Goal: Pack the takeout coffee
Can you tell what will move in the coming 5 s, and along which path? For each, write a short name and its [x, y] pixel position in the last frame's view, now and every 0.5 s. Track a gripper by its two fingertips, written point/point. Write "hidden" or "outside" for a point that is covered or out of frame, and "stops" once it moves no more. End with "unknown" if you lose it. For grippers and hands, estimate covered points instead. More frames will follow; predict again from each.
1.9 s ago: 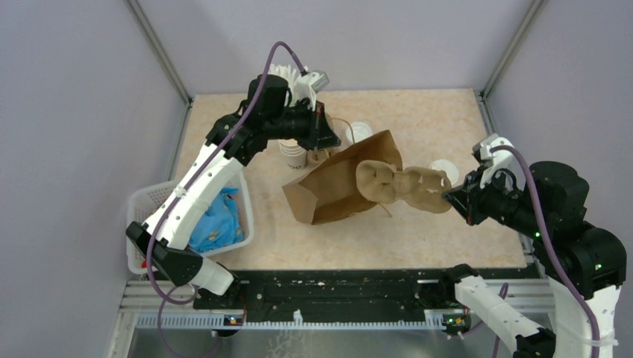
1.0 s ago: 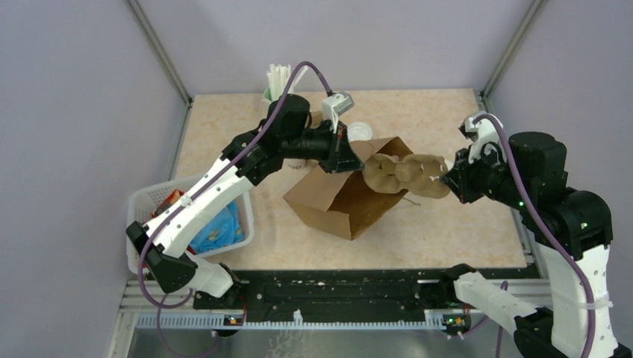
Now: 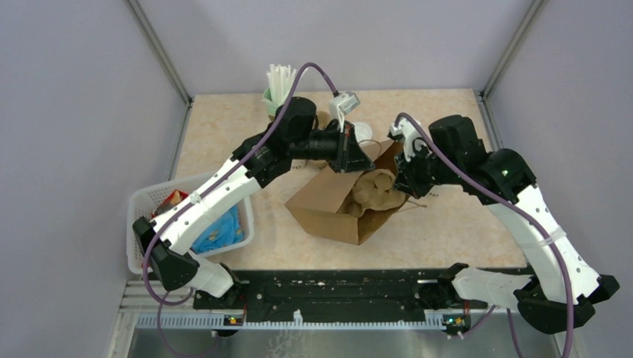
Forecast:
brown paper bag: [348, 193] [348, 201] [342, 205] [334, 203] [327, 201] [324, 190] [325, 188] [334, 181] [329, 175] [323, 169] [321, 169]
brown pulp cup carrier: [375, 193] [363, 198] [355, 202] [345, 199] [332, 194] [325, 184] [324, 182] [325, 180] [323, 175] [318, 166] [317, 167]
robot's left gripper: [375, 166]/[375, 166] [374, 166]/[374, 166] [364, 169]/[364, 169] [359, 164]/[359, 164] [315, 153]/[334, 146] [244, 174]/[272, 159] [240, 213]/[257, 201] [275, 202]/[289, 191] [265, 199]/[280, 185] [264, 197]/[277, 187] [272, 201]/[284, 192]
robot's right gripper: [393, 185]/[393, 185] [379, 189]/[379, 189] [370, 193]/[370, 193] [358, 190]/[358, 190] [359, 186]/[359, 186] [354, 174]/[354, 174] [354, 173]/[354, 173] [352, 175]/[352, 175] [351, 172]/[351, 172] [346, 165]/[346, 165] [336, 163]/[337, 163]

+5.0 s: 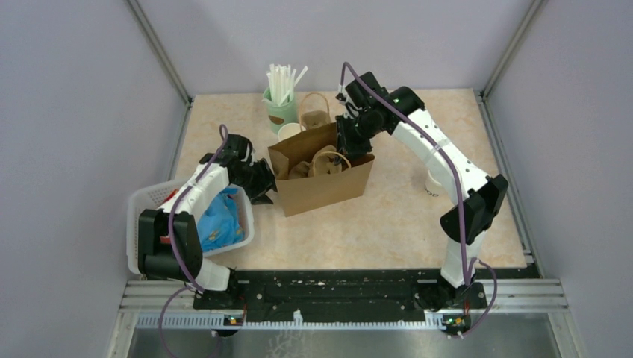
brown paper bag: [321, 169] [325, 165] [326, 165] [328, 163] [329, 163] [333, 170] [334, 176] [333, 182] [328, 174] [327, 172] [329, 180]
brown pulp cup carrier: [316, 167] hidden hidden hidden hidden hidden hidden hidden hidden hidden [329, 174]
robot's left gripper: [272, 201]/[284, 192] [265, 204]/[281, 194] [252, 182]/[275, 167] [271, 157]/[297, 146] [279, 136]/[279, 136] [275, 161]/[276, 161] [280, 150]/[281, 150] [285, 141]/[286, 140] [288, 151]/[291, 150] [264, 153]/[287, 148] [273, 126]/[299, 132]
robot's right gripper: [335, 163]/[336, 163] [338, 145]/[355, 144] [359, 125]/[386, 126] [360, 131]/[376, 128] [368, 125]/[368, 125] [383, 146]/[383, 146] [381, 150]/[381, 150] [374, 140]/[374, 140] [374, 156]/[374, 156] [369, 153]/[369, 153] [358, 136]/[358, 136]

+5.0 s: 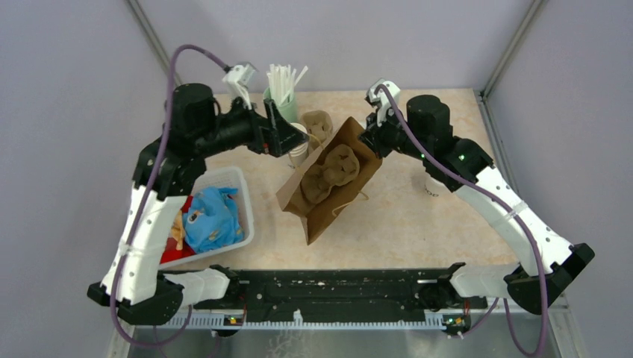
brown paper bag: [329, 180] [328, 185] [333, 196] [332, 198] [333, 200] [336, 198] [337, 185] [335, 171] [340, 180] [336, 200] [334, 200]
brown pulp cup carrier: [329, 174] [328, 183] [331, 191] [331, 193] [333, 201] [336, 206] [334, 197] [321, 168] [330, 186] [337, 213] hidden
robot's left gripper: [283, 128]/[307, 135] [320, 145]/[320, 145] [333, 156]/[333, 156] [337, 155]/[337, 155] [330, 126]/[330, 126] [324, 121]/[324, 121] [325, 135]/[325, 135] [320, 134]/[320, 134] [321, 140]/[321, 140] [307, 122]/[322, 115] [276, 157]/[299, 152]
robot's right gripper: [357, 136]/[357, 136] [357, 143]/[357, 143] [372, 143]/[399, 141] [381, 193]/[400, 202] [378, 183]/[378, 183] [375, 170]/[375, 170] [375, 181]/[375, 181] [375, 165]/[375, 165] [376, 170]/[376, 170] [374, 178]/[382, 186] [410, 138]/[440, 148]

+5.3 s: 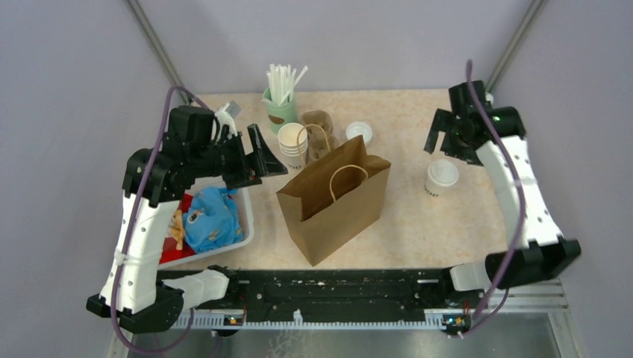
brown paper bag: [333, 201] [333, 201] [333, 201] [333, 201] [333, 201] [333, 201] [333, 201] [333, 201] [333, 201] [336, 198] [343, 188]
white lidded coffee cup: [441, 178] [441, 178] [441, 178] [442, 178] [442, 178] [442, 178] [442, 177] [447, 166] [449, 153] [434, 138] [404, 130]
robot's left gripper: [262, 179]/[287, 169] [261, 199]/[284, 187] [263, 202]/[286, 189] [263, 202]/[286, 189] [265, 201]/[287, 189] [266, 201]/[287, 190] [266, 202]/[287, 191] [269, 207]/[288, 194] [278, 209]/[295, 191] [297, 210]/[312, 199] [302, 184]/[302, 184]
robot's right gripper: [433, 151]/[466, 161] [431, 167]/[461, 173] [430, 167]/[458, 171] [435, 166]/[461, 171] [433, 169]/[459, 173] [434, 169]/[458, 174] [436, 170]/[457, 174] [440, 163]/[462, 167] [445, 144]/[468, 150] [443, 134]/[467, 139] [419, 118]/[441, 114]

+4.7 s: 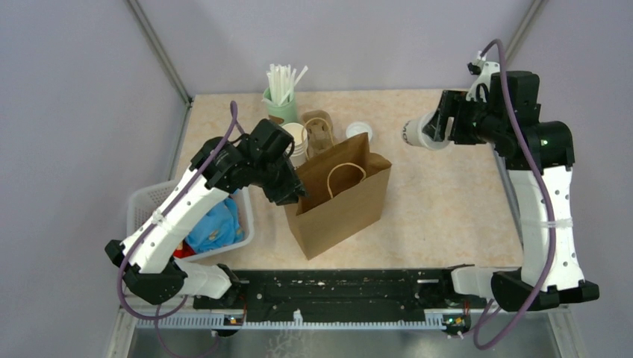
brown paper bag: [337, 197] [346, 184] [339, 186] [336, 190] [334, 198] [335, 201] [336, 199] [333, 201] stops
white lidded coffee cup: [426, 132] [393, 129] [351, 172] [339, 196] hidden hidden hidden hidden hidden hidden hidden
robot's left gripper: [300, 199]/[308, 194] [301, 178]/[301, 178] [295, 175]/[295, 175] [290, 183]/[290, 183] [292, 191]/[292, 191] [290, 196]/[290, 196] [291, 193]/[291, 193] [284, 202]/[284, 202] [287, 205]/[287, 205] [291, 213]/[291, 213] [286, 213]/[286, 213]
robot's right gripper: [427, 128]/[451, 130] [409, 129]/[428, 121] [366, 174]/[380, 160] [341, 203]/[360, 185] [336, 213]/[351, 191] [327, 211]/[340, 189] [323, 214]/[335, 193] [333, 213]/[342, 192] [343, 199]/[351, 178] [343, 203]/[350, 182] [349, 199]/[355, 177]

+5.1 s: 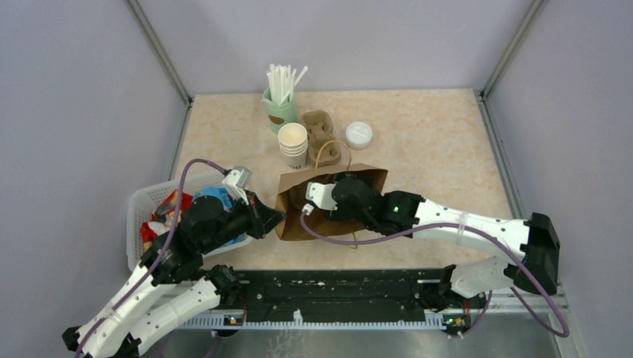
brown paper bag: [330, 203] [332, 204] [331, 204] [323, 204] [314, 203] [309, 203] [309, 206] [310, 209] [313, 208] [320, 199] [328, 190]
robot's left gripper: [286, 213]/[286, 213] [289, 217]/[289, 217] [291, 219]/[291, 219] [290, 215]/[290, 215] [281, 205]/[281, 205] [251, 192]/[260, 190] [239, 187]/[250, 185] [243, 188]/[254, 186] [253, 185]/[264, 183] [253, 181]/[265, 179] [257, 165]/[283, 163]
robot's right gripper: [348, 200]/[353, 178] [343, 197]/[346, 176] [344, 199]/[347, 179] [340, 203]/[344, 182] [335, 220]/[339, 199] [329, 222]/[334, 202] [326, 227]/[335, 201] [323, 225]/[335, 196] [332, 205]/[351, 180] [344, 186]/[368, 163] [331, 160]/[363, 144]

